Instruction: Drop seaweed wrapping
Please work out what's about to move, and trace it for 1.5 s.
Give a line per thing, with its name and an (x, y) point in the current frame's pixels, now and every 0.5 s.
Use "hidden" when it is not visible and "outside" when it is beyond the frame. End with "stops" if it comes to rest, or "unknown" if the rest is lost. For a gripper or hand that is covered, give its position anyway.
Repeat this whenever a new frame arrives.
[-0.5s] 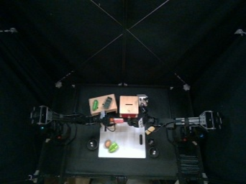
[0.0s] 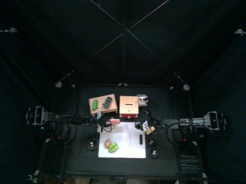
robot's right gripper: (139, 126) (146, 125) (149, 124) (148, 124)

